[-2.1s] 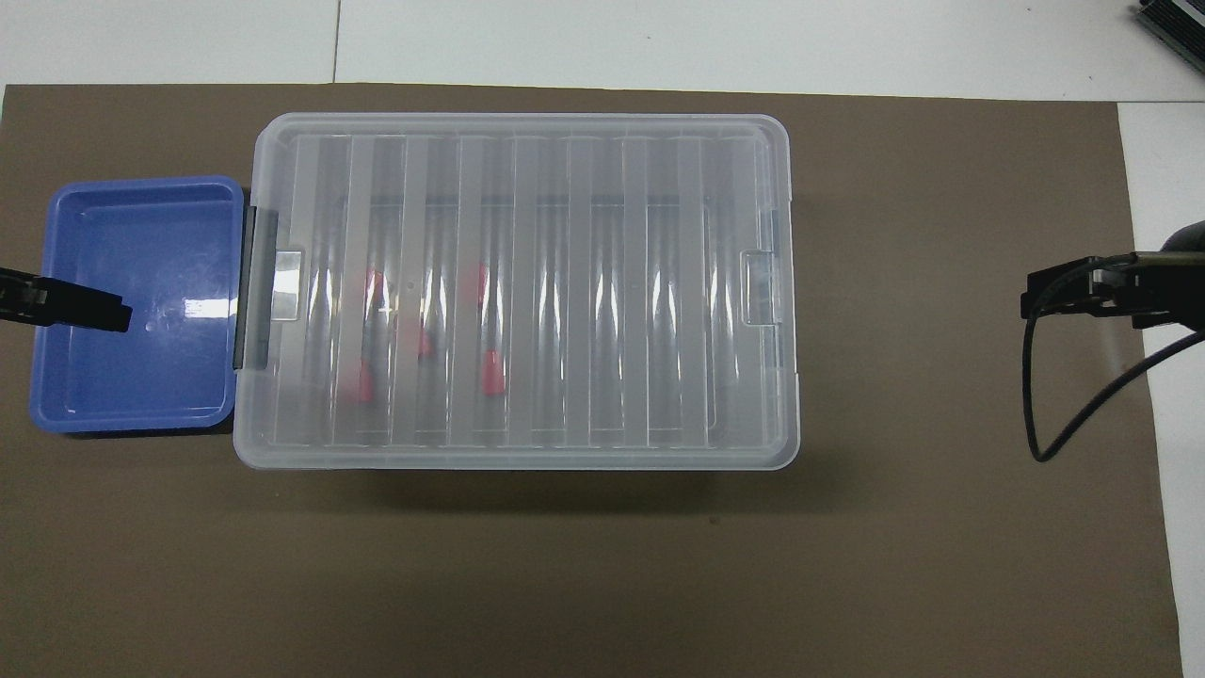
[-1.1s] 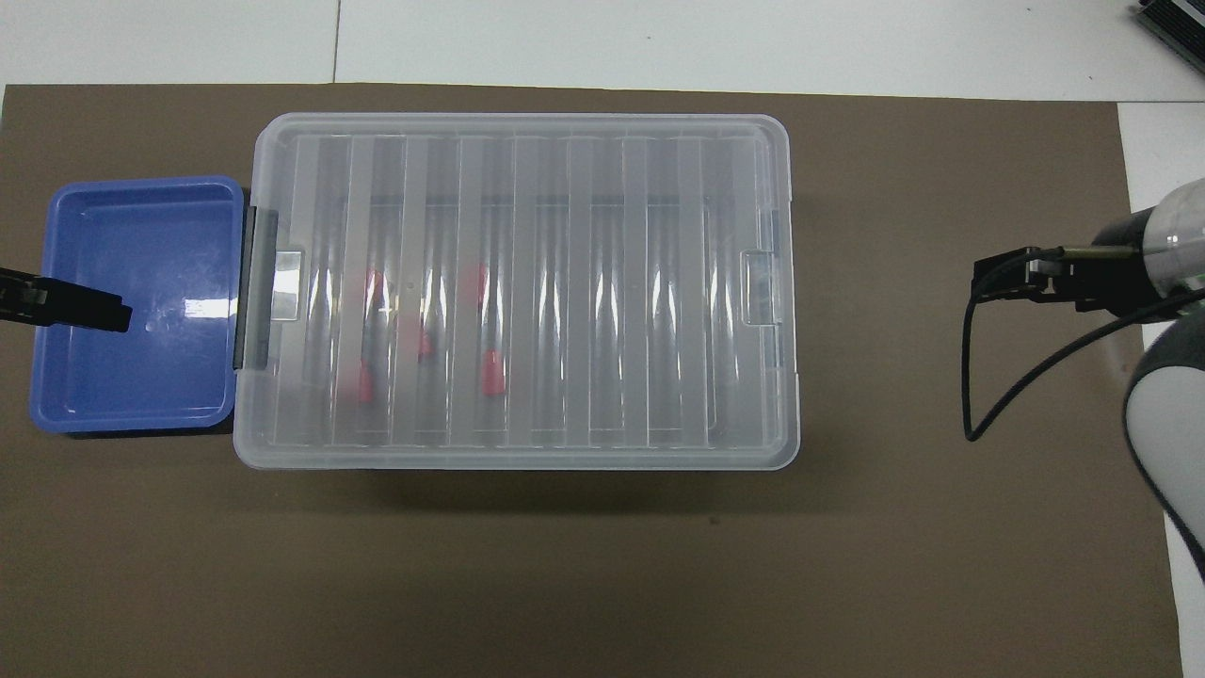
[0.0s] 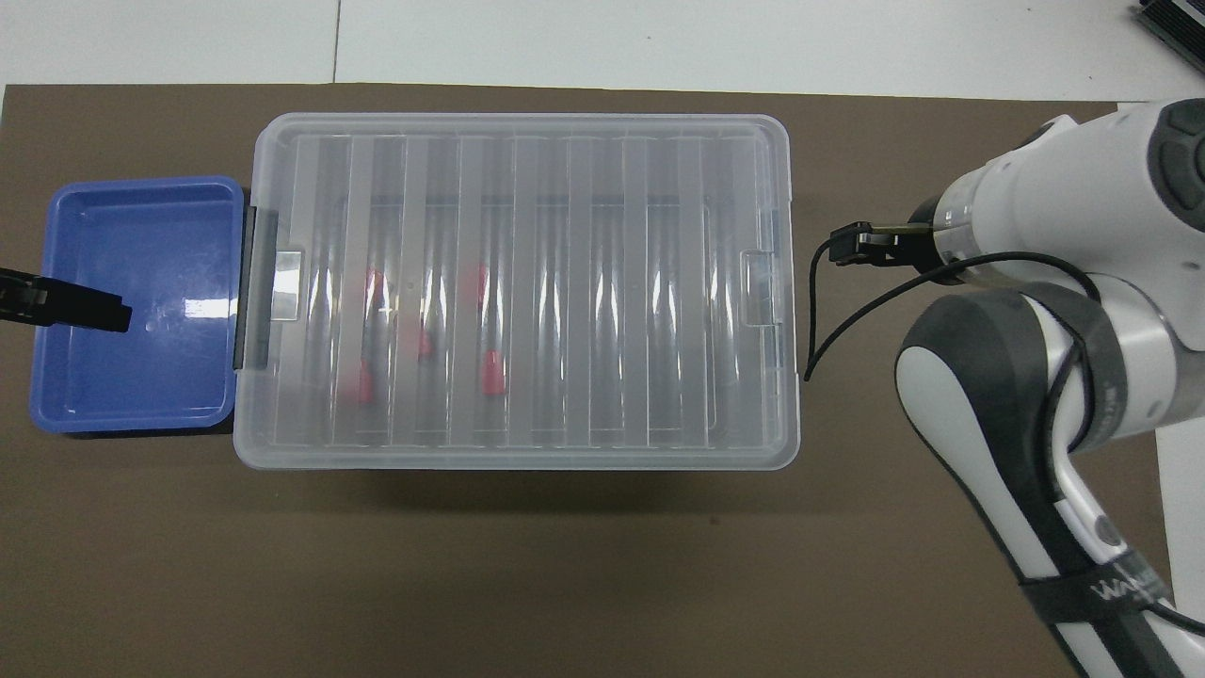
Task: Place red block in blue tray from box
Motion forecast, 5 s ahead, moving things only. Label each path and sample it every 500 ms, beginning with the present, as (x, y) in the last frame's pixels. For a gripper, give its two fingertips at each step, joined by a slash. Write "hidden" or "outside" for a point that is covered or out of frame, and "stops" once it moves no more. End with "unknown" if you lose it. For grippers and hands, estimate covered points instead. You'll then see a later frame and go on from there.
clear plastic box lid: (520, 290) (520, 290) (560, 290) (634, 290) (710, 290) (731, 290) stops
robot's left gripper: (115, 316)/(11, 302) (116, 316)/(12, 302) (114, 316)/(9, 303) (93, 314)/outside (31, 272)/outside (208, 222)/(120, 260) (365, 243)/(290, 273) (410, 284)/(344, 312) (432, 302)/(372, 333) (443, 326)/(383, 352) (442, 329)/(400, 346)
robot's right gripper: (838, 259)/(769, 253) (834, 279)/(767, 274) (883, 288)/(819, 285) (968, 285)/(905, 290) (1025, 281)/(963, 291) (1044, 281)/(982, 293) (1056, 279)/(984, 291) (1062, 306)/(979, 309) (1067, 300)/(971, 296) (1103, 289)/(1000, 284) (1116, 309)/(1011, 303)

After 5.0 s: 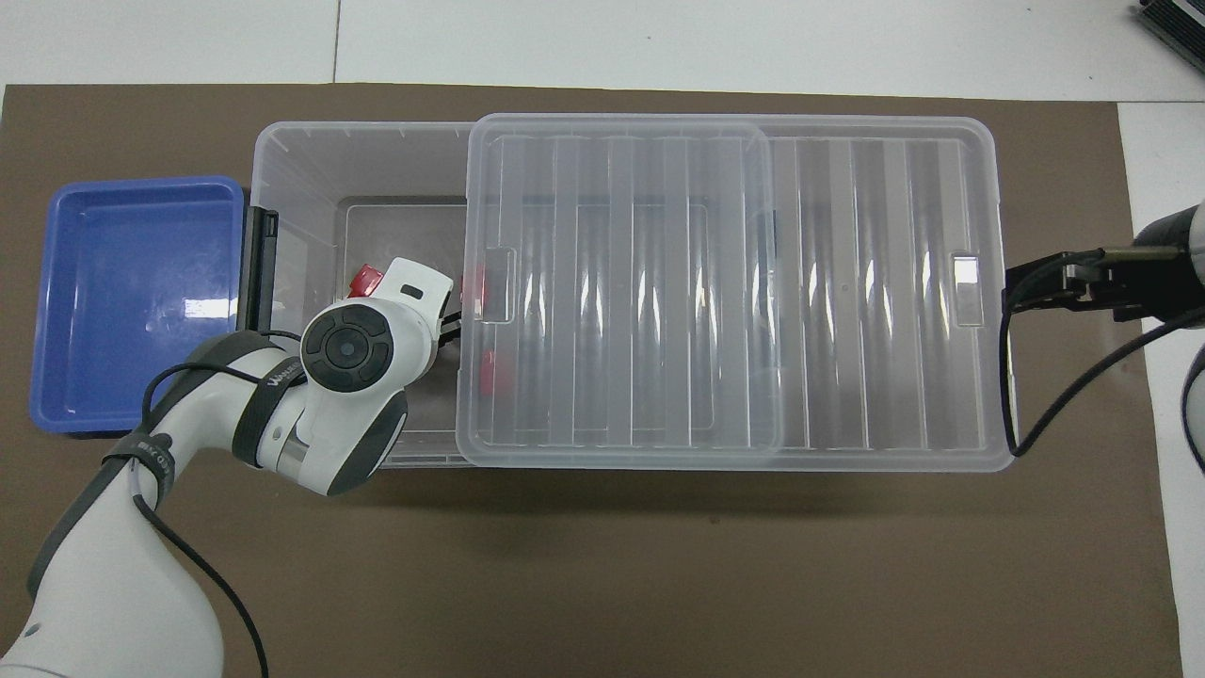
clear plastic box lid: (734, 290) (734, 290) (734, 290) (734, 290) (734, 290) (734, 290) (734, 290) (734, 290) (734, 290) (722, 290) (666, 290)
red block: (414, 337) (414, 337) (414, 336) (343, 305) (174, 267) (31, 275) (83, 293) (122, 301) (153, 309) stops
robot's left gripper: (441, 329)/(399, 345) (430, 324)/(387, 337) (418, 324)/(395, 331) (366, 272)/(340, 281) (192, 246)/(157, 254) (2, 253)/outside (98, 276)/(69, 277) (148, 286)/(123, 289) (162, 293)/(138, 297) (164, 293)/(139, 296) (174, 293)/(130, 299)
robot's right gripper: (1116, 310)/(1010, 304) (1114, 312)/(1008, 307) (1113, 313)/(1008, 307) (1111, 317)/(1007, 311) (1113, 316)/(1011, 309) (1099, 298)/(1063, 294) (1085, 285)/(1084, 285) (1069, 284)/(1068, 284) (1039, 280)/(1038, 280) (979, 283)/(978, 283) (899, 294)/(899, 294)

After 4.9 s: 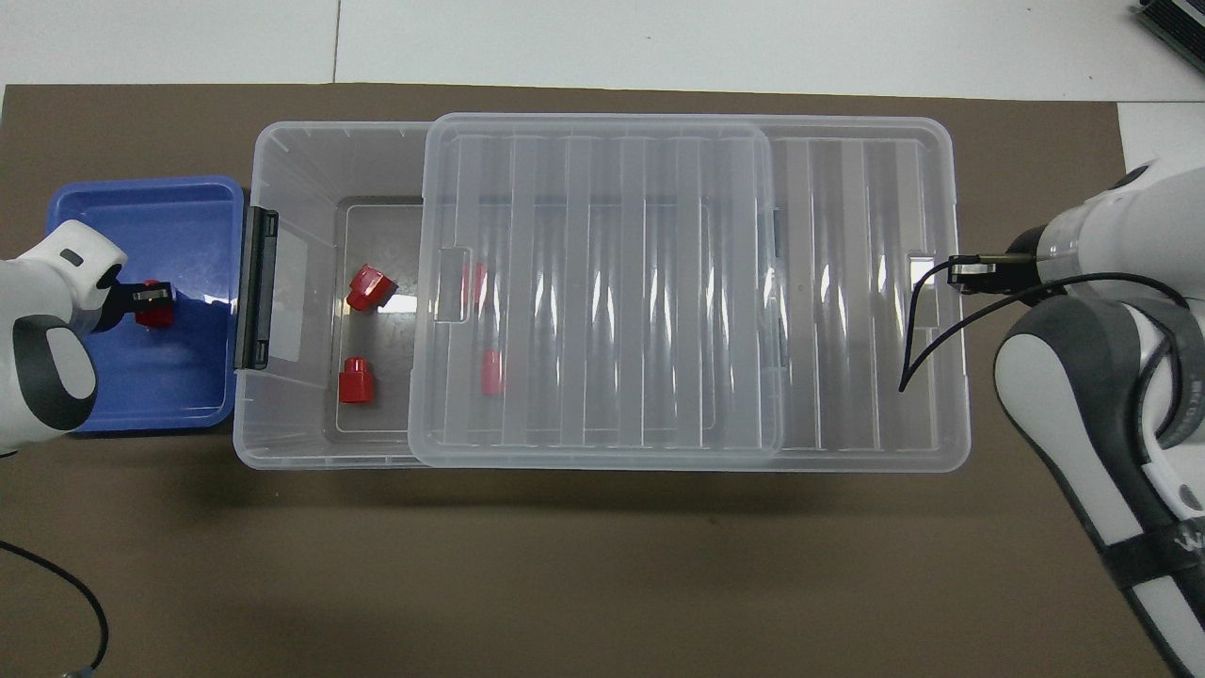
clear plastic box lid: (689, 290) (590, 290) (547, 290) (536, 290) stops
robot's left gripper: (168, 292)/(136, 297) (180, 294)/(126, 301) (151, 293)/(93, 300) (49, 284)/outside (32, 298)/outside (93, 294)/(0, 299) (131, 286)/(38, 286) (122, 282)/(28, 283) (54, 305)/outside (22, 295)/outside (56, 273)/outside
robot's right gripper: (915, 291)/(915, 291) (851, 306)/(850, 307) (819, 321)/(818, 321) (810, 325)/(809, 325) (807, 326)/(807, 326) (806, 326)/(806, 326) (869, 327)/(868, 327) (972, 324)/(940, 321) (1082, 310)/(986, 298) (1135, 305)/(1029, 293) (1143, 324)/(1036, 311)

